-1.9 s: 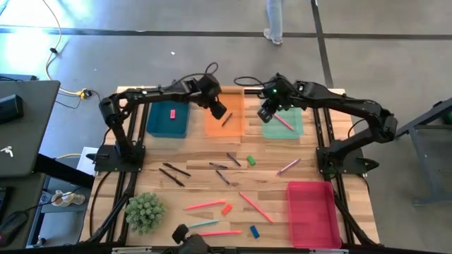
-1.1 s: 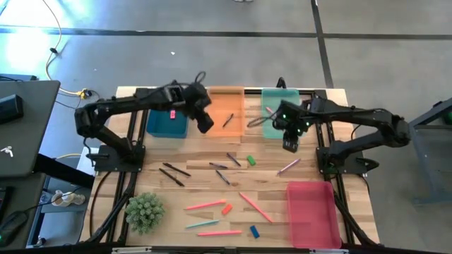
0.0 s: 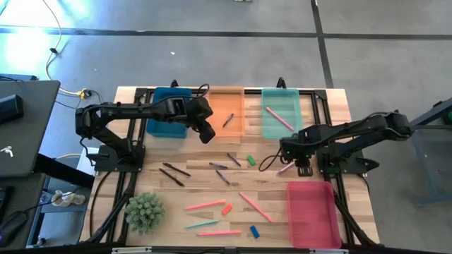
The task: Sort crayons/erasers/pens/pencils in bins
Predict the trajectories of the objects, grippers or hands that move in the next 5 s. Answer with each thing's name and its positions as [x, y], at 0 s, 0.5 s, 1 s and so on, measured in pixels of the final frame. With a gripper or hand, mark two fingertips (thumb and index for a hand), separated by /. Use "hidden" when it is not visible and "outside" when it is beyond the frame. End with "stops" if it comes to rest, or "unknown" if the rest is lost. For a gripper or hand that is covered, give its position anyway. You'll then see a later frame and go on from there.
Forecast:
robot's left gripper: [209, 126]/[212, 130] [211, 125]/[214, 129] [212, 125]/[215, 129] [212, 125]/[215, 129] [212, 124]/[214, 129] [206, 119]/[208, 123] [199, 108]/[202, 112] [194, 101]/[198, 105] [192, 104]/[195, 108] stops
robot's right gripper: [297, 164]/[296, 159] [290, 171]/[288, 166] [287, 171]/[286, 165] [282, 174]/[281, 169] [284, 173]/[282, 168] [282, 172]/[282, 172] [279, 169]/[279, 168] [276, 163]/[276, 163] [277, 156]/[277, 155] [285, 168]/[286, 168] [296, 195]/[296, 194]

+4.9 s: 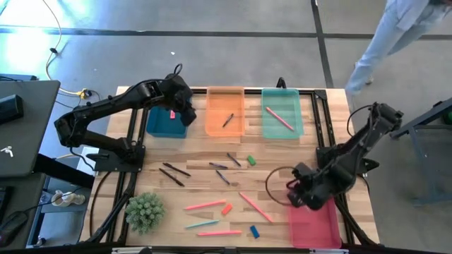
robot's left gripper: [192, 106]/[195, 110] [196, 111]/[198, 116] [198, 115]/[200, 119] [199, 125]/[201, 129] [188, 136]/[190, 142] [180, 149]/[182, 158] [177, 160]/[176, 169] [177, 161]/[176, 170] [177, 164]/[175, 173] [178, 163]/[176, 171] [179, 166]/[178, 169]
robot's right gripper: [293, 191]/[293, 190] [300, 204]/[301, 204] [304, 212]/[304, 212] [303, 217]/[306, 213] [300, 213]/[304, 209] [290, 187]/[294, 185] [286, 172]/[290, 170] [285, 169]/[288, 166] stops

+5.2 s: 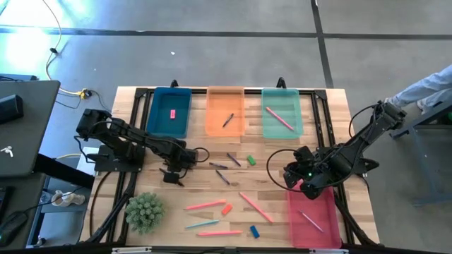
black pen: hidden hidden hidden [231, 167] [233, 166] [236, 165] [239, 164] [239, 164] [240, 165] [250, 169] [272, 179]
robot's left gripper: [179, 166]/[178, 168] [179, 168]/[178, 169] [194, 172]/[193, 173] [227, 168]/[226, 169] [237, 166]/[237, 167] [240, 164]/[240, 165] [240, 164]/[240, 165] [240, 164]/[240, 165] [240, 161]/[240, 164] [236, 153]/[236, 161] [229, 146]/[230, 153]
robot's right gripper: [284, 168]/[288, 166] [282, 170]/[286, 167] [277, 174]/[280, 171] [267, 176]/[269, 171] [259, 164]/[262, 158] [247, 161]/[250, 152] [239, 162]/[242, 154] [239, 159]/[240, 158] [240, 159]/[240, 159] [249, 163]/[249, 162] [269, 172]/[269, 171]

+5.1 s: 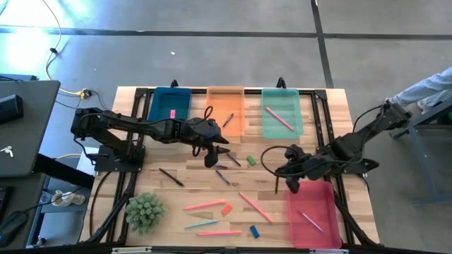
black pen: [278, 182] [299, 195] hidden hidden hidden hidden [312, 210] stops
robot's left gripper: [229, 144]/[230, 151] [229, 144]/[229, 151] [229, 144]/[229, 151] [228, 144]/[229, 151] [222, 146]/[223, 152] [209, 148]/[210, 154] [212, 150]/[213, 157] [213, 158]/[214, 164] [213, 154]/[213, 160] [215, 158]/[215, 165] [214, 160]/[214, 166]
robot's right gripper: [275, 174]/[275, 174] [299, 184]/[299, 184] [302, 195]/[303, 195] [307, 204]/[308, 203] [308, 209]/[309, 209] [306, 212]/[310, 207] [294, 198]/[297, 194] [286, 182]/[290, 179] [286, 178]/[290, 175] stops

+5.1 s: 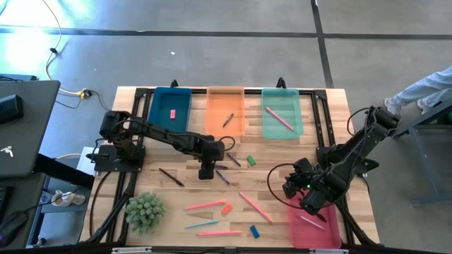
purple crayon: [218, 165] [218, 165] [218, 165] [218, 165] [220, 158] [226, 132] [221, 105] [220, 100] [220, 107] [220, 114] [218, 117]
robot's left gripper: [214, 159]/[214, 166] [216, 160]/[215, 167] [214, 161]/[214, 165] [214, 164]/[214, 165] [215, 163]/[215, 163] [224, 131]/[224, 131] [217, 105]/[217, 105] [218, 107]/[218, 107] [220, 120]/[220, 120] [219, 120]/[220, 122] [214, 112]/[216, 115]
robot's right gripper: [286, 178]/[290, 175] [286, 177]/[290, 175] [285, 178]/[289, 175] [285, 178]/[289, 176] [282, 182]/[286, 179] [277, 177]/[281, 175] [263, 158]/[267, 157] [259, 140]/[263, 138] [260, 130]/[264, 128] [260, 129]/[264, 127] [257, 134]/[261, 131]

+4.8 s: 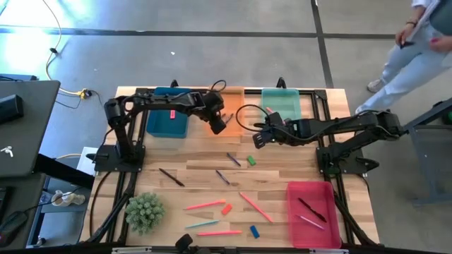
hand on the left: [404, 43]/[400, 47] [408, 77]/[403, 80] [397, 107]/[392, 111] [401, 138]/[396, 143] [430, 186]/[424, 191] [425, 219]/[420, 225] [406, 224]/[400, 228] [385, 222]/[378, 223] [372, 222]/[365, 221] [371, 224]/[363, 222] [370, 226]/[362, 224]
hand on the right: [432, 40]/[431, 47] [432, 82]/[432, 87] [422, 117]/[424, 122] outside outside outside outside outside outside outside outside
robot's left gripper: [217, 118]/[219, 121] [210, 104]/[212, 108] [196, 119]/[198, 122] [194, 130]/[196, 133] stops
robot's right gripper: [259, 131]/[263, 129] [252, 136]/[255, 134] [249, 134]/[252, 130] [253, 144]/[256, 140] [253, 155]/[257, 152] [251, 160]/[258, 155] [250, 164]/[256, 160] [249, 165]/[255, 161] [250, 164]/[256, 160] [254, 163]/[256, 161] [254, 163]/[256, 162]

